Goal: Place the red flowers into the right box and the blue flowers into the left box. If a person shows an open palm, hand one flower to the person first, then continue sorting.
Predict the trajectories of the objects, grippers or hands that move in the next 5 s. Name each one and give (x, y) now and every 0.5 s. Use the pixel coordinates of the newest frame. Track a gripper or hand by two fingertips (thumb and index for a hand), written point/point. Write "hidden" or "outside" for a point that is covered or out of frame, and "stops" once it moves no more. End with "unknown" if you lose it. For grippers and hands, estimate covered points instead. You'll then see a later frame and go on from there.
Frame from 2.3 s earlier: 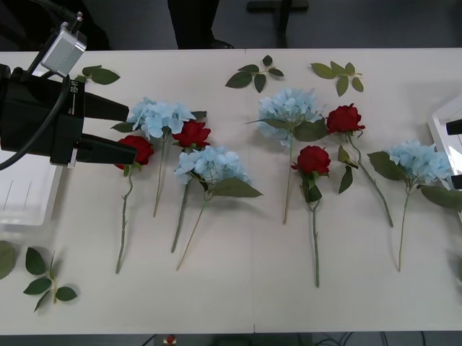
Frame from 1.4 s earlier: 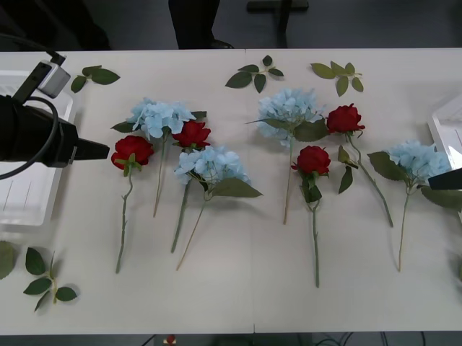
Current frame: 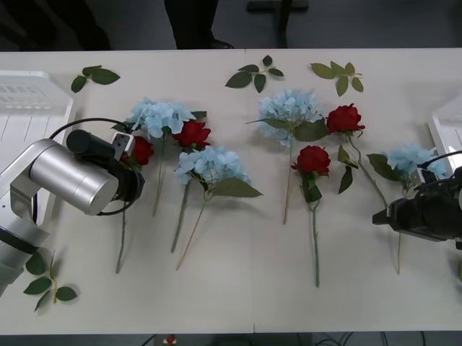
red rose: (131, 193) (132, 192) (180, 161) (227, 129) (274, 97) (290, 98) (306, 99) (313, 100) (313, 100) (316, 88) (344, 39)
human hand: outside outside outside outside outside outside (187, 56)/(217, 77) (192, 86)/(219, 106) (198, 126)/(222, 145) stops
robot's left gripper: (140, 186)/(115, 180) (134, 183)/(134, 183) (106, 137)/(106, 137) (181, 92)/(180, 92) (279, 96)/(278, 96) (320, 99)/(319, 99) (320, 99)/(319, 99) (320, 99)/(320, 99) (322, 100)/(319, 99) (341, 104)/(304, 100) (342, 104)/(304, 100)
robot's right gripper: (376, 220)/(414, 230) (382, 218)/(407, 225) (395, 221)/(395, 222) (386, 212)/(417, 218) (413, 196)/(433, 181) (390, 215)/(381, 181) (334, 195)/(326, 161) (308, 194)/(304, 171) (306, 182)/(306, 181) (306, 181)/(306, 181) (323, 136)/(323, 136)

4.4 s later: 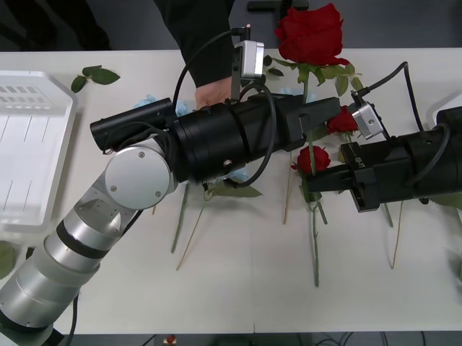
red rose: (310, 98) (339, 49) (334, 13) (316, 4) (309, 4) (306, 4) hidden hidden hidden hidden hidden
human hand: (199, 127)/(223, 146) (200, 127)/(224, 147) (215, 111)/(239, 126) (300, 26)/(313, 25) (322, 7)/(329, 1) (323, 7)/(328, 1) outside outside outside outside outside
robot's left gripper: (337, 102)/(307, 99) (342, 104)/(304, 100) (342, 104)/(304, 100) (342, 104)/(304, 100) (342, 104)/(304, 100) (342, 104)/(304, 100) (342, 104)/(304, 100) (244, 119)/(219, 113) (138, 172)/(105, 165) (154, 165)/(118, 161) (174, 170)/(139, 160)
robot's right gripper: (305, 182)/(305, 181) (322, 150)/(322, 150) (315, 70)/(315, 69) (303, 31)/(303, 30) (299, 31)/(307, 22) (283, 49)/(314, 12) (337, 114)/(354, 76) (389, 178)/(408, 161) (410, 208)/(449, 210) (397, 211)/(437, 219) (393, 207)/(431, 217)

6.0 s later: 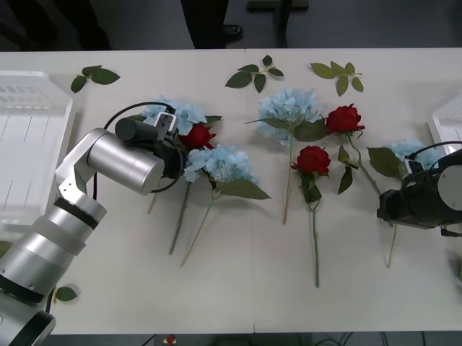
blue hydrangea: (170, 143) (105, 120) (40, 96) (3, 100) (4, 127) (4, 127) hidden (4, 127) stops
blue hydrangea: (407, 192) (389, 163) (371, 135) (332, 96) (271, 59) (239, 50) (232, 49) (232, 49) (232, 49) (232, 47) (231, 44)
robot's left gripper: (171, 158)/(171, 158) (106, 125)/(106, 125) outside outside outside (54, 115)/(27, 110) (138, 152)/(135, 129) (204, 185)/(204, 153) (235, 187)/(230, 155) (234, 161)/(234, 160) (234, 160)/(234, 159)
robot's right gripper: (380, 214)/(394, 217) (399, 210)/(399, 210) (401, 182)/(401, 182) (318, 143)/(318, 143) (255, 116)/(255, 116) (211, 103)/(211, 103) (210, 103)/(210, 103) (210, 103)/(210, 103) (210, 103)/(210, 103) (210, 103)/(210, 103) (205, 102)/(214, 104)

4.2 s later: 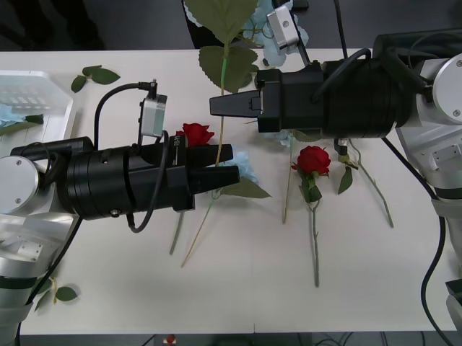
blue hydrangea: (232, 49) (231, 46) (232, 44) (196, 46) (51, 30) hidden hidden hidden (3, 115) stops
robot's left gripper: (237, 171)/(232, 153) (234, 160)/(234, 160) (233, 158)/(233, 157) (204, 150)/(204, 150) (47, 115)/(47, 115) outside outside outside outside (98, 132)/(64, 124) (169, 158)/(133, 150)
robot's right gripper: (210, 103)/(210, 103) (210, 103)/(210, 103) (202, 101)/(216, 105) (201, 100)/(218, 105) (299, 105)/(317, 99) (362, 136)/(395, 127) (361, 153)/(397, 146) (359, 162)/(393, 156) (347, 162)/(381, 157) (344, 171)/(378, 165) (353, 168)/(369, 165)

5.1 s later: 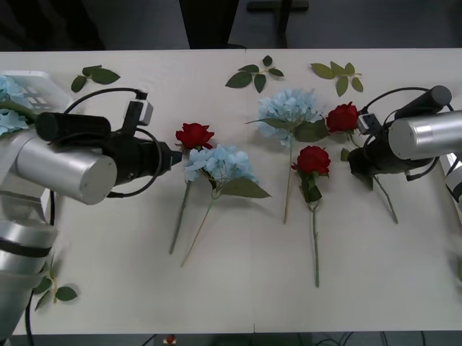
blue hydrangea: (219, 192) (219, 192) (226, 198) (232, 205) (235, 210) stops
red rose: (359, 157) (359, 155) (444, 89) hidden hidden hidden hidden (422, 22) (401, 18) (374, 12) (346, 7)
human hand: outside outside outside outside (235, 104)/(263, 123) (234, 120)/(262, 139) (234, 123)/(260, 141) (231, 122)/(256, 140) (264, 96)/(285, 112) (307, 63)/(321, 77) (349, 31)/(358, 43)
robot's left gripper: (178, 155)/(142, 149) (188, 142)/(151, 134) (213, 148)/(178, 137) (223, 161)/(190, 147) (215, 165)/(192, 155) (203, 160)/(203, 160) stops
robot's right gripper: (355, 167)/(365, 165) (363, 163)/(364, 163) (456, 124)/(456, 124) outside outside outside outside (440, 43)/(441, 43) outside outside outside

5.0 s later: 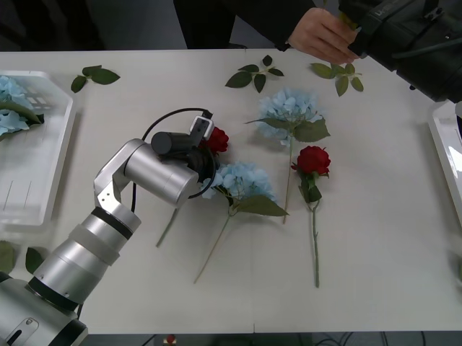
red rose: (193, 181) (187, 178) (181, 175) (175, 172) (217, 147) (258, 123) (299, 99) (310, 101) (309, 101) (309, 102) (310, 107)
robot's left gripper: (204, 160)/(203, 159) (204, 160)/(203, 159) (204, 159)/(203, 159) (188, 151)/(188, 151) (193, 118)/(192, 118) (253, 68)/(253, 67) (311, 72)/(311, 72) (321, 74)/(321, 74) (321, 74)/(321, 74) (322, 74)/(320, 74) (305, 106)/(275, 102)
robot's right gripper: outside (325, 8)/outside (338, 36)/(371, 5) (355, 90)/(389, 76) (354, 117)/(387, 110) (342, 149)/(361, 144) (294, 158)/(310, 153) (286, 166)/(301, 163) (292, 163)/(297, 162) (295, 157)/(295, 157) (296, 157)/(296, 157)

